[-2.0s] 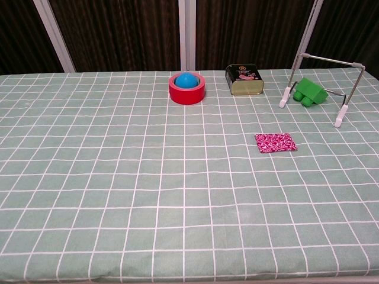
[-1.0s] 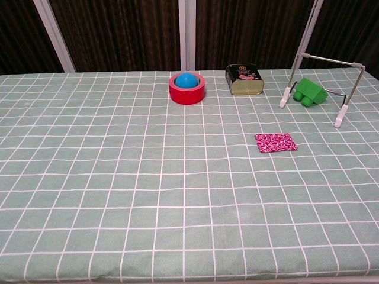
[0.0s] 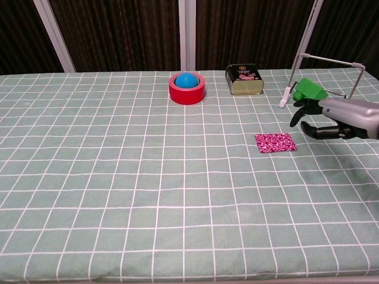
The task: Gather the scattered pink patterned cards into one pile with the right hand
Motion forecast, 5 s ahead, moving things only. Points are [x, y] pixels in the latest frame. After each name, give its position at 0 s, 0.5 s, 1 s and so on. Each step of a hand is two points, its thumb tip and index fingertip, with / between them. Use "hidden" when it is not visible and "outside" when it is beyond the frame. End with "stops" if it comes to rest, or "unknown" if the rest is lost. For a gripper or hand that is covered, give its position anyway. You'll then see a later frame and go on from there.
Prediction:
pink patterned card: [275, 143] [275, 143] [279, 154] [286, 167] stops
pink patterned card: [275, 143] [275, 143] [277, 148] [280, 153] [280, 153] [280, 153] [280, 153] [277, 153] [263, 151] [260, 151] [247, 150]
robot hand: [303, 122]/[291, 125] [280, 132]/[273, 135] [283, 148]/[274, 149] [293, 156]/[283, 158] [299, 145]/[291, 147] [277, 147]/[270, 150] [296, 143]/[287, 146] [304, 149]/[295, 152] [286, 148]/[278, 151] [293, 147]/[284, 150] [276, 151]/[269, 154]

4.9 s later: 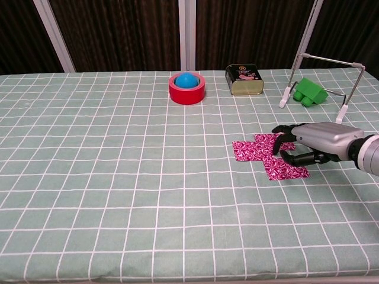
pink patterned card: [252, 151] [230, 148] [223, 148] stops
pink patterned card: [275, 143] [275, 143] [275, 143] [275, 143] [275, 143] [275, 143] [275, 139] [279, 147] [284, 164] stops
robot hand: [282, 151]/[274, 154] [260, 148]/[256, 149] [268, 143]/[264, 126] [277, 148]/[265, 129] [279, 152]/[267, 130] [277, 153]/[268, 132] [277, 149]/[269, 129] [282, 157]/[275, 137] [288, 174]/[280, 154] [285, 176]/[278, 156] [284, 176]/[277, 155]

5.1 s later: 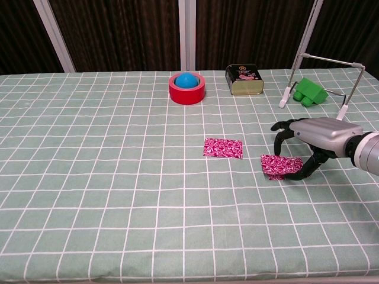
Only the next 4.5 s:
pink patterned card: [223, 148] [223, 148] [223, 148] [223, 148] [223, 148] [224, 147] [228, 142] [266, 146] [284, 160] [285, 166]
robot hand: [284, 176]/[277, 155] [286, 177]/[278, 155] [290, 176]/[277, 150] [241, 159]/[237, 136] [223, 156]/[222, 135] [224, 159]/[220, 137] [232, 153]/[222, 131] [274, 159]/[258, 135] [291, 173]/[275, 149] [292, 179]/[276, 154]

